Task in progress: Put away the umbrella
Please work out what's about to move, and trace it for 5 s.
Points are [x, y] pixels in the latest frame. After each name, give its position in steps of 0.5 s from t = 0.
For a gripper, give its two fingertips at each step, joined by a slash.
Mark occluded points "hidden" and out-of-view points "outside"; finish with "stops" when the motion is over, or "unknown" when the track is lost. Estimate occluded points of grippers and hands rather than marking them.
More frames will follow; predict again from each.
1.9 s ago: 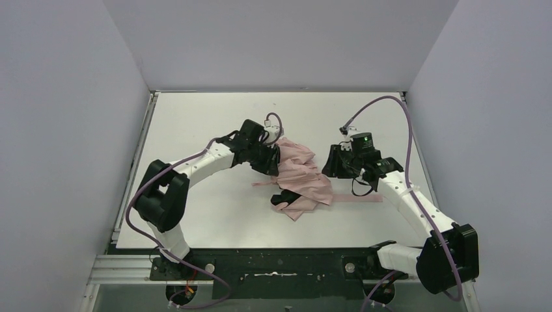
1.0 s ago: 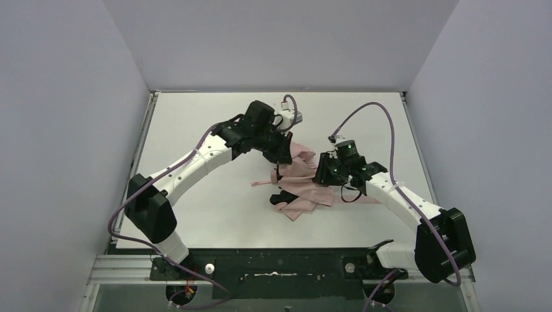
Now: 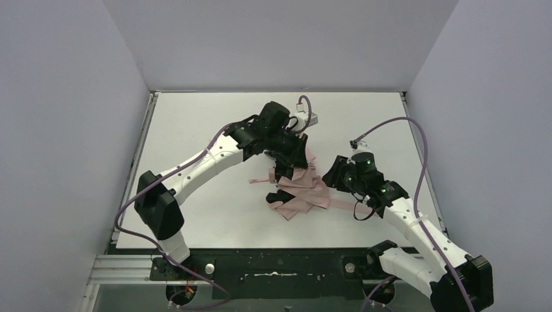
robot's left gripper: [307, 166]/[307, 166] [297, 191]/[301, 193] [287, 185]/[295, 191] [268, 180]/[278, 186] [265, 189]/[275, 195] [266, 196]/[276, 202] [267, 192]/[281, 201] [277, 192]/[293, 201] [288, 196]/[300, 201] [293, 204]/[298, 207] [292, 211]/[293, 211]
robot's right gripper: [323, 178]/[332, 180] [329, 181]/[342, 184] [320, 165]/[340, 166] [333, 177]/[354, 181] [322, 195]/[339, 198] [319, 196]/[325, 197] [306, 189]/[307, 189] [300, 171]/[301, 172] stops

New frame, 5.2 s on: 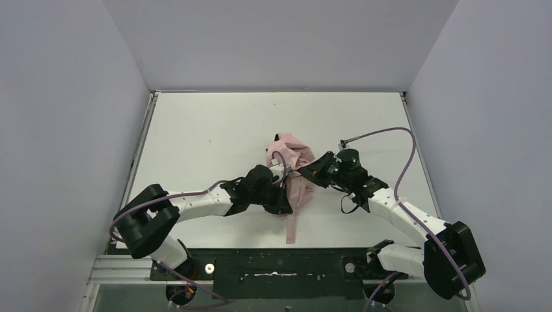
robot's left gripper: [292, 211]/[293, 211] [292, 223]/[293, 223] [291, 251]/[292, 252] [287, 253]/[288, 253] [282, 258]/[283, 259] [278, 255]/[286, 264] [273, 211]/[282, 218] [257, 144]/[272, 152] [274, 155]/[287, 162] [278, 184]/[289, 190] [276, 193]/[286, 198]
robot's right gripper: [298, 170]/[300, 172] [305, 171]/[313, 176] [303, 189]/[306, 190] [287, 222]/[289, 222] [286, 230]/[290, 231] [284, 207]/[291, 206] [295, 197]/[304, 195] [302, 170]/[322, 164] [317, 148]/[339, 144] [308, 162]/[326, 152] [295, 175]/[307, 160]

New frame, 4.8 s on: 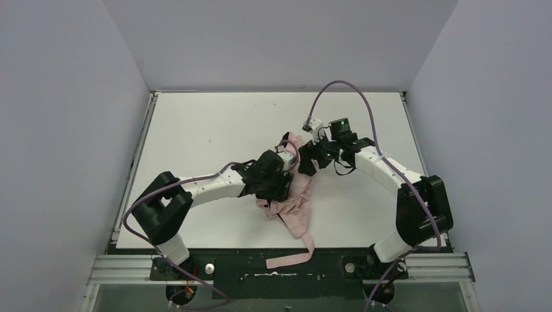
robot's left gripper: [277, 191]/[286, 197] [276, 195]/[285, 200] [272, 196]/[281, 200] [257, 176]/[269, 181] [242, 161]/[255, 163] [249, 187]/[261, 184] [256, 187]/[259, 187] [250, 192]/[250, 191] [239, 193]/[240, 192] [247, 178]/[248, 178] [249, 182]/[250, 181]
robot's right gripper: [299, 170]/[312, 157] [296, 184]/[306, 168] [295, 194]/[301, 180] [296, 191]/[299, 184] [298, 188]/[300, 182] [299, 187]/[302, 180] [299, 186]/[303, 180] [302, 184]/[306, 178] [303, 183]/[307, 178] [295, 188]/[298, 183] [299, 168]/[302, 165]

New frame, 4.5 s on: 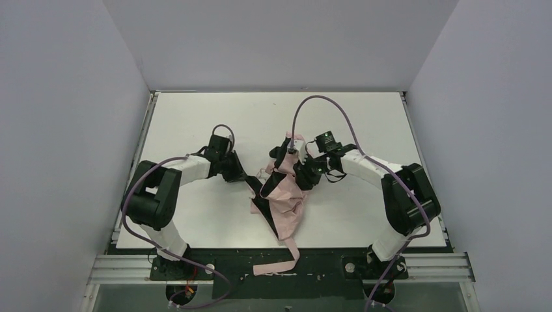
pink and black folding umbrella: [282, 185] [286, 175] [291, 165] [295, 155] [294, 174] [293, 177] [292, 183] [291, 189] [290, 195] stops
robot's left gripper: [247, 178]/[248, 178] [250, 182]/[250, 182] [259, 191]/[260, 191] [265, 203]/[265, 203] [270, 218]/[270, 218] [268, 212]/[274, 212] [235, 177]/[248, 178] [233, 147]/[252, 153] [257, 153]/[266, 167] [272, 175]/[277, 188] [275, 184]/[279, 198]
robot's right gripper: [295, 188]/[298, 182] [299, 168]/[302, 165] [297, 146]/[300, 144] [302, 147]/[306, 145] [301, 172]/[304, 168] [299, 178]/[302, 174] [296, 181]/[298, 176] [292, 190]/[292, 184] [292, 192]/[292, 186] [292, 194]/[292, 187] [290, 190]/[291, 182]

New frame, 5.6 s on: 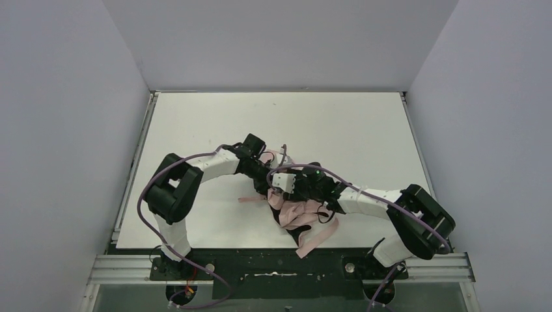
pink and black folding umbrella: [292, 197] [293, 195] [289, 186] [287, 181] [288, 180] [290, 173] [285, 168] stops
robot's left gripper: [276, 192]/[276, 196] [277, 187]/[277, 192] [274, 177]/[275, 181] [271, 173]/[272, 178] [272, 173]/[273, 177] [272, 166]/[274, 170] [269, 159]/[272, 162] stops
robot's right gripper: [291, 189]/[293, 175] [303, 185]/[309, 167] [320, 185]/[339, 180] [324, 206]/[343, 208] [325, 200]/[331, 200] [329, 199]/[332, 199] [327, 210]/[329, 209] [313, 222]/[315, 221] [294, 231]/[296, 228] [287, 240]/[292, 232] [296, 203]/[314, 196]

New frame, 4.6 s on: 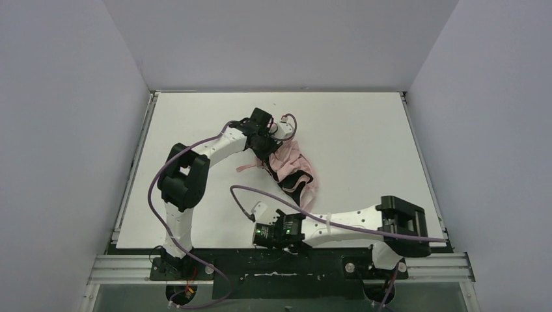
robot's right gripper: [284, 239]/[292, 228] [306, 197]/[327, 193] [312, 197]/[330, 194] [319, 196]/[323, 196] [307, 201]/[308, 200] [300, 200]/[302, 200] [309, 210]/[310, 210] [312, 224]/[315, 225] [320, 207]/[323, 207] [319, 211]/[321, 210] [323, 211]/[326, 211]

